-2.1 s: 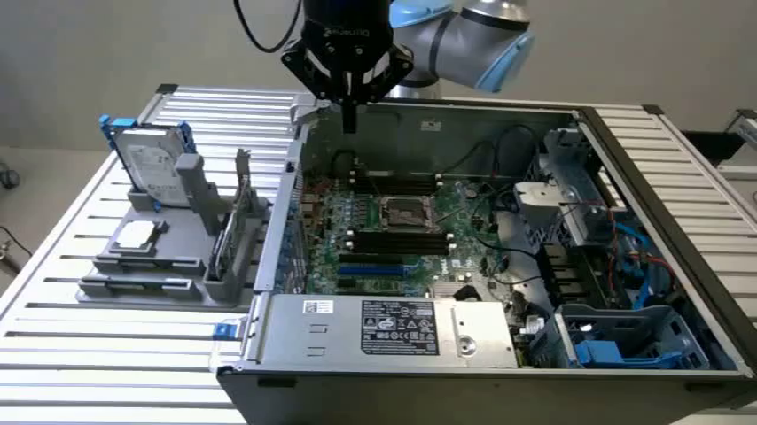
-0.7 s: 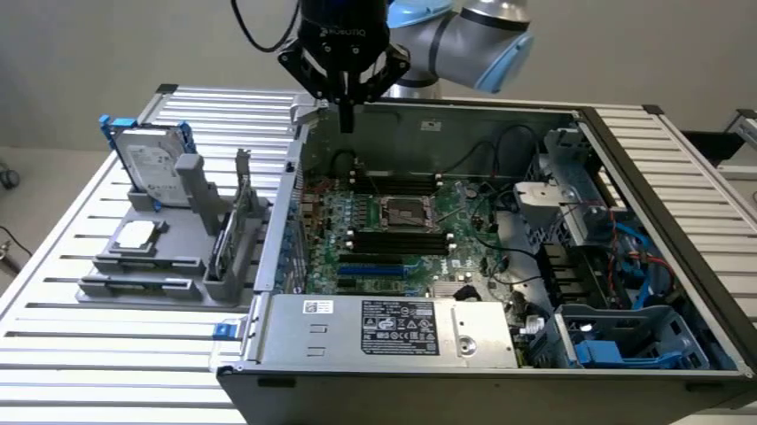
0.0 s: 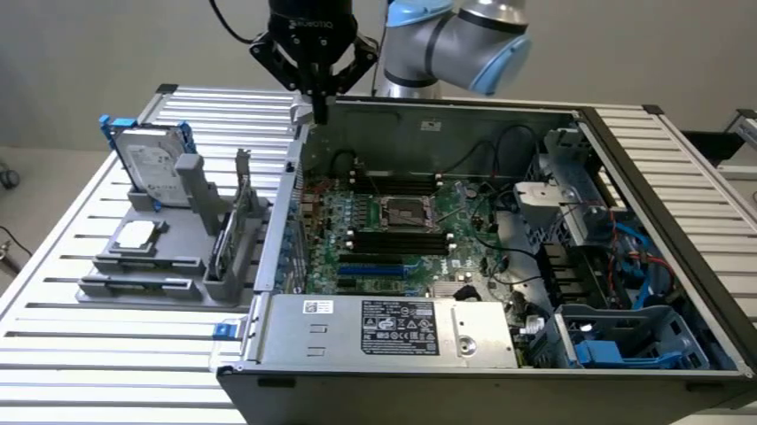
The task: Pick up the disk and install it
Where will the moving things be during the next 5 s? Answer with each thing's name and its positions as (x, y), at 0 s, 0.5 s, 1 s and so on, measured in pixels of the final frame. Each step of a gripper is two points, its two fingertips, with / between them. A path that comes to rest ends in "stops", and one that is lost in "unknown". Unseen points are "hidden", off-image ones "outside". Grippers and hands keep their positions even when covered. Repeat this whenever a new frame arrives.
gripper: (322, 122)/(322, 122) (304, 117)/(303, 117) (285, 115)/(285, 115) (268, 114)/(267, 114) (250, 115)/(249, 115) (232, 115)/(232, 115) (215, 114)/(215, 114) (197, 112)/(197, 112) (179, 111)/(179, 111) (162, 109)/(162, 109) (146, 108)/(145, 108)

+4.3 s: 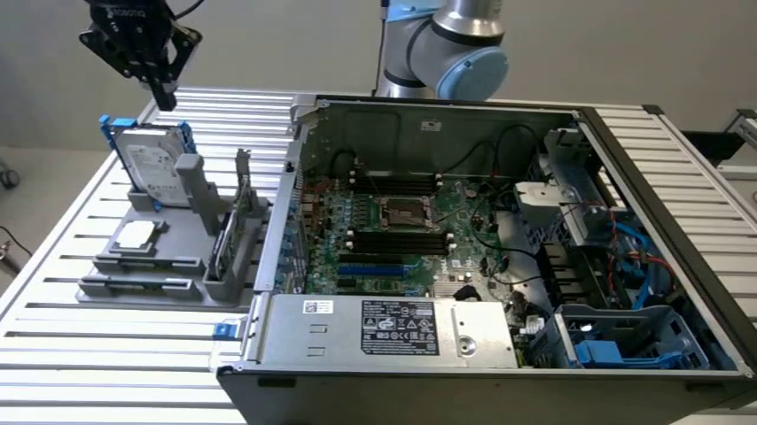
gripper: (169, 110)/(169, 110) (152, 108)/(152, 108) (136, 107)/(136, 107) (123, 104)/(122, 103) stops

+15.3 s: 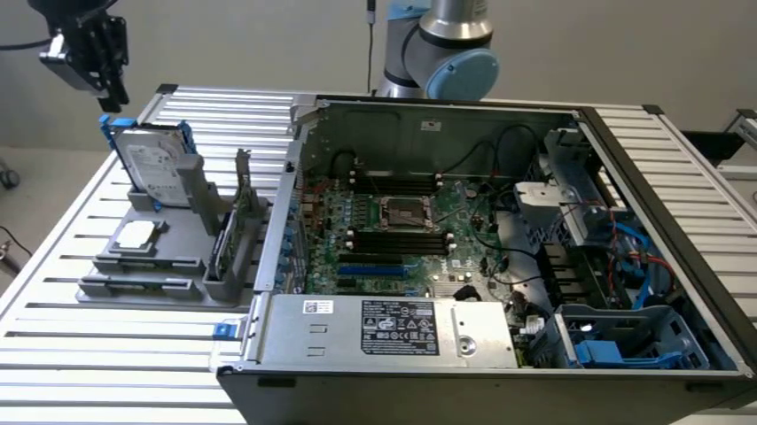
gripper: (121, 107)/(117, 112) (124, 104)/(114, 117) (128, 108)/(115, 124) (130, 114)/(117, 130) (132, 120)/(120, 136) (135, 126)/(123, 141) (137, 131)/(126, 147) (139, 136)/(128, 152) (141, 141)/(130, 157) stops

